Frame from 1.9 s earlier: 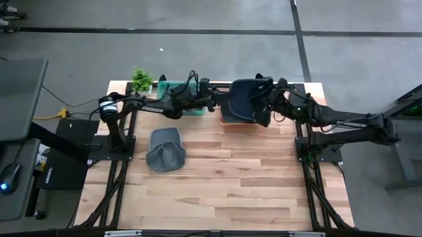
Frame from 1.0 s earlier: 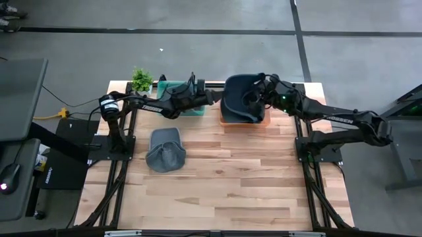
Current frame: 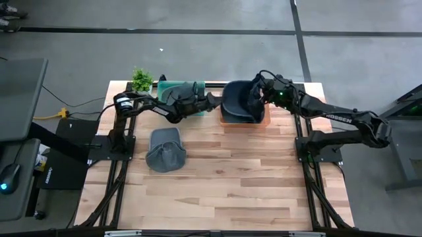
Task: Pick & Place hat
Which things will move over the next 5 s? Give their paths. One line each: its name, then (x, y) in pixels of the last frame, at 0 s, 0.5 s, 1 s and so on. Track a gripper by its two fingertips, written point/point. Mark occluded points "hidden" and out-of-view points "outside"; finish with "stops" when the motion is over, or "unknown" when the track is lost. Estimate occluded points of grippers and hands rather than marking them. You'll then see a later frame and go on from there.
navy blue cap: (243, 99) (245, 97) (244, 95) (245, 94) (244, 92) (244, 90) (246, 90) (248, 92) (248, 94) (245, 97) (243, 99)
robot's left gripper: (226, 97)/(226, 97) (226, 94)/(226, 94) (226, 93)/(226, 93) (226, 92)/(226, 92) (226, 91)/(226, 91) (226, 92)/(226, 92) (227, 94)/(227, 94) (220, 85)/(218, 85) (221, 94)/(217, 97) (213, 96)/(207, 101) (216, 114)/(209, 122)
robot's right gripper: (250, 90)/(255, 85) (255, 91)/(260, 81) (257, 114)/(258, 102) (249, 113)/(251, 102) (246, 107)/(249, 96) (248, 102)/(248, 101) (251, 101)/(251, 101) (255, 101)/(255, 101) (251, 97)/(251, 97) (249, 105)/(249, 105) (249, 111)/(249, 111)

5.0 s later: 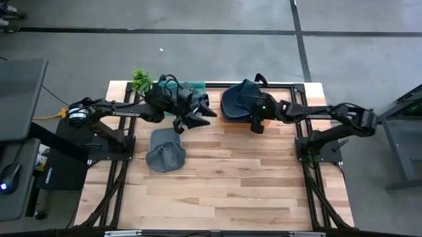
robot's left gripper: (216, 114)/(209, 122) (223, 128)/(217, 136) (224, 128)/(220, 137) (223, 129)/(219, 138) (223, 128)/(220, 137) (223, 128)/(220, 136) (211, 123)/(214, 130) (177, 125)/(184, 129) (159, 134)/(167, 138) (149, 141)/(157, 143) (145, 145)/(153, 146)
robot's right gripper: (249, 111)/(249, 111) (248, 114)/(248, 114) (248, 117)/(248, 117) (248, 117)/(249, 116) (247, 117)/(251, 110) (248, 116)/(253, 108) (251, 117)/(255, 108) (259, 116)/(262, 106) (262, 123)/(262, 112) (259, 132)/(259, 119) (254, 140)/(253, 127)

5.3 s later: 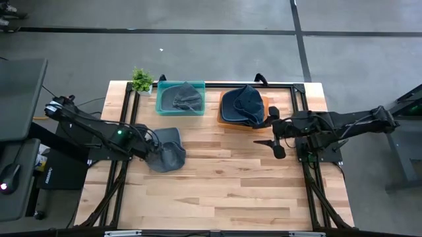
gray cap: (166, 151) (166, 151) (166, 151) (166, 151) (166, 150) (169, 148) (185, 135) (201, 122) (208, 110) (211, 106) (212, 105)
robot's left gripper: (145, 144)/(153, 146) (143, 146)/(151, 147) (145, 148)/(153, 148) (148, 140)/(156, 140) (148, 143)/(156, 142) (152, 143)/(154, 143) (164, 140)/(164, 140) (188, 121)/(189, 121) (193, 108)/(193, 108) (198, 104)/(198, 104) (198, 104)/(198, 104)
robot's right gripper: (253, 141)/(252, 129) (253, 142)/(252, 130) (253, 142)/(252, 130) (254, 144)/(252, 131) (254, 145)/(252, 133) (254, 145)/(252, 133) (254, 145)/(253, 133) (254, 147)/(251, 135) (238, 133)/(241, 122) (231, 127)/(236, 118) (225, 124)/(229, 116)

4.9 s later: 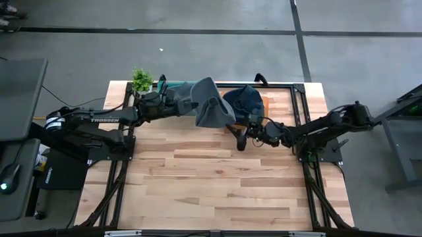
gray cap: (212, 105) (212, 105) (213, 105) (226, 115) (240, 125) (246, 131) stops
robot's left gripper: (198, 104)/(198, 104) (198, 104)/(198, 104) (198, 104)/(198, 104) (199, 107)/(199, 107) (199, 108)/(200, 109) (202, 117)/(203, 119) (214, 129)/(213, 133) (225, 123)/(225, 132) (232, 123)/(232, 132) (235, 127)/(235, 132) (234, 131)/(234, 131)
robot's right gripper: (226, 126)/(231, 117) (220, 120)/(224, 112) (221, 114)/(222, 112) (222, 116)/(222, 116) (236, 121)/(236, 121) (249, 130)/(249, 130) stops

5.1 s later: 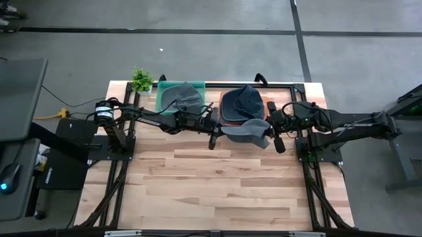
gray cap: (247, 132) (247, 128) (245, 120) (235, 113) (211, 98) (195, 89) (188, 91) (186, 93) (184, 96) stops
robot's left gripper: (234, 130)/(234, 131) (233, 128)/(233, 128) (231, 125)/(231, 125) (222, 116)/(222, 116) (198, 101)/(198, 101) (185, 91)/(185, 91) (179, 95)/(179, 95) (174, 97)/(175, 97) (174, 101)/(174, 101) stops
robot's right gripper: (251, 130)/(251, 130) (252, 132)/(252, 123) (259, 113)/(262, 101) (271, 107)/(277, 96) (271, 110)/(276, 100) (269, 111)/(275, 101) (266, 113)/(271, 102) stops

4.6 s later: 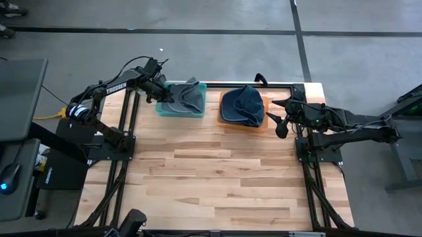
robot's left gripper: (173, 102)/(173, 102) (172, 101)/(173, 101) (170, 102)/(174, 102) (167, 101)/(175, 100) (161, 89)/(170, 90) (182, 89)/(190, 95) (193, 105)/(198, 113) (175, 111)/(179, 119) (171, 118)/(173, 128) (166, 121)/(168, 131) (166, 122)/(168, 133)
robot's right gripper: (266, 112)/(271, 102) (266, 112)/(271, 102) (266, 113)/(272, 103) (266, 113)/(272, 103) (267, 113)/(273, 103) (265, 116)/(270, 105) (262, 128)/(265, 119) (269, 125)/(272, 117) (270, 127)/(271, 118) (270, 123)/(271, 115) (268, 121)/(271, 113)

